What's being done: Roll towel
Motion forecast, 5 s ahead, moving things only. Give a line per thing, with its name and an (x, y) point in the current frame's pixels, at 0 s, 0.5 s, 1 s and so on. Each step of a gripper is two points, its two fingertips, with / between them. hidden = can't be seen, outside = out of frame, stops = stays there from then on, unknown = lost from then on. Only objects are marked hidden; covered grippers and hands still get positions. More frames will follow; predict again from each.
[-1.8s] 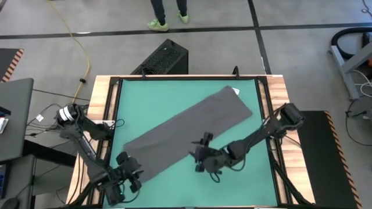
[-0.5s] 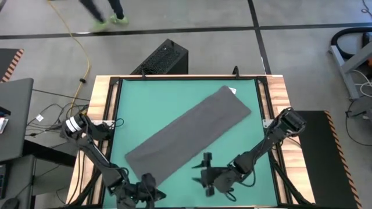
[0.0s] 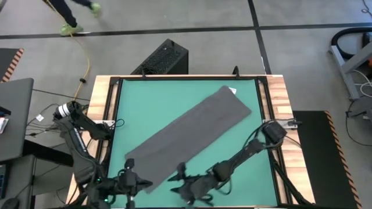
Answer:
grey towel: (187, 136) (187, 136) (187, 136) (187, 136) (187, 136) (187, 136) (187, 136) (187, 136) (187, 136) (190, 136) (194, 135)
robot's left gripper: (153, 185)/(153, 185) (151, 182)/(151, 186) (153, 177)/(154, 183) (156, 172)/(156, 178) (156, 172)/(156, 178) (155, 172)/(156, 177) (155, 171)/(156, 177) (155, 171)/(156, 176) (155, 171)/(155, 176) (153, 174)/(154, 179) (155, 179)/(154, 184)
robot's right gripper: (171, 190)/(168, 180) (156, 201)/(151, 192) (157, 194)/(152, 185) (158, 190)/(152, 180) (156, 189)/(150, 179) (157, 190)/(151, 180) (154, 197)/(148, 186) (153, 195)/(148, 184) (154, 186)/(152, 179) (156, 185)/(156, 185) (180, 190)/(180, 190)

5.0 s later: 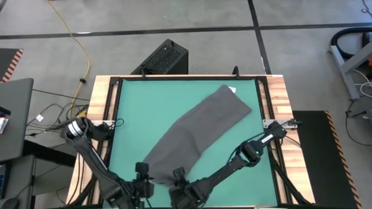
grey towel: (194, 135) (198, 135) (199, 138) (199, 138) (200, 138) (205, 141) (210, 145) (214, 145) (211, 152) (209, 155) (212, 152)
robot's left gripper: (155, 179)/(154, 184) (156, 177)/(154, 184) (158, 184)/(155, 191) (157, 178)/(153, 185) (159, 175)/(158, 176) (161, 174)/(161, 174) (166, 181)/(165, 181) (177, 175)/(177, 175) (172, 188)/(172, 188) (167, 193)/(167, 193) (183, 154)/(183, 154)
robot's right gripper: (180, 190)/(180, 190) (193, 195)/(193, 195) (194, 196)/(194, 195) (194, 196)/(194, 195) (194, 196)/(194, 196) (195, 194)/(195, 194) (199, 199)/(199, 199) (213, 195)/(213, 195) (213, 206)/(213, 206) outside (216, 188)/(216, 188)

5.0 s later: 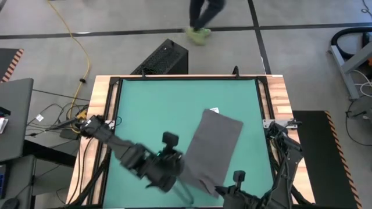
grey towel: (212, 152) (210, 147) (210, 145) (212, 146) (212, 148) (213, 147) (213, 146) stops
robot's left gripper: (183, 154)/(183, 154) (183, 136)/(183, 136) (183, 137)/(183, 137) (194, 142)/(194, 142) (201, 132)/(201, 132) (205, 118)/(205, 118) (204, 116)/(204, 116) (207, 114)/(207, 114) (204, 108)/(204, 111) (203, 125)/(201, 128) (197, 183)/(192, 187)
robot's right gripper: (216, 188)/(216, 188) (201, 163)/(201, 163) (208, 159)/(208, 159) (232, 157)/(232, 157) (237, 140)/(237, 140) (240, 130)/(240, 130) (239, 128)/(239, 128) (239, 128)/(239, 127) (239, 126)/(241, 123) (231, 136)/(233, 131) (234, 178)/(233, 172)

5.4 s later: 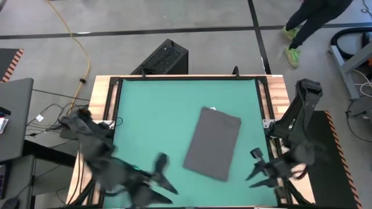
robot's left gripper: (180, 194)/(175, 202) (144, 129)/(143, 138) (141, 118)/(141, 125) (160, 134)/(160, 141) (173, 147)/(172, 153) (187, 154)/(186, 160) (200, 159)/(200, 165) (196, 164)/(196, 169) stops
robot's right gripper: (251, 188)/(247, 181) (267, 147)/(262, 141) (258, 140)/(254, 135) (241, 159)/(239, 154) (226, 173)/(225, 165) (218, 177)/(218, 170) (218, 179)/(218, 172) (218, 180)/(218, 173) (216, 183)/(216, 176) (222, 190)/(219, 177) (223, 186)/(221, 173)

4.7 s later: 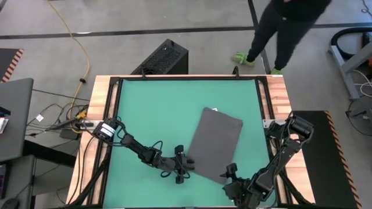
grey towel: (213, 145) (213, 145) (213, 145) (214, 146) (214, 146) (214, 146) (214, 146) (213, 147) (209, 152) (211, 156) (213, 154)
robot's left gripper: (194, 163)/(194, 168) (194, 163)/(194, 168) (194, 163)/(194, 168) (196, 166)/(196, 171) (191, 172)/(189, 177) (191, 166)/(187, 173) (189, 162)/(186, 169) (187, 167)/(186, 168) (181, 173)/(181, 173) (185, 173)/(185, 173) (187, 168)/(187, 168)
robot's right gripper: (223, 189)/(220, 176) (223, 186)/(221, 174) (225, 183)/(223, 171) (224, 178)/(224, 172) (225, 179)/(225, 178) (225, 179)/(225, 178) (225, 179)/(225, 178) (224, 181)/(224, 180) (214, 186)/(214, 185) (219, 192)/(219, 191) (222, 189)/(223, 188)

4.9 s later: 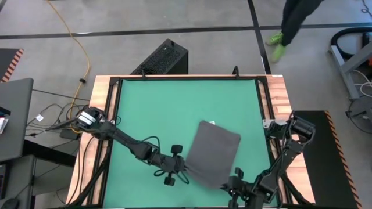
robot's left gripper: (187, 169)/(187, 169) (190, 166)/(190, 167) (191, 164)/(191, 165) (191, 163)/(190, 167) (192, 178)/(191, 179) (197, 172)/(197, 172) (198, 170)/(198, 170) (197, 177)/(197, 177) (201, 171)/(201, 171) (203, 168)/(203, 168) (201, 164)/(201, 164)
robot's right gripper: (221, 189)/(221, 188) (226, 185)/(227, 184) (228, 179)/(229, 179) (231, 180)/(231, 179) stops

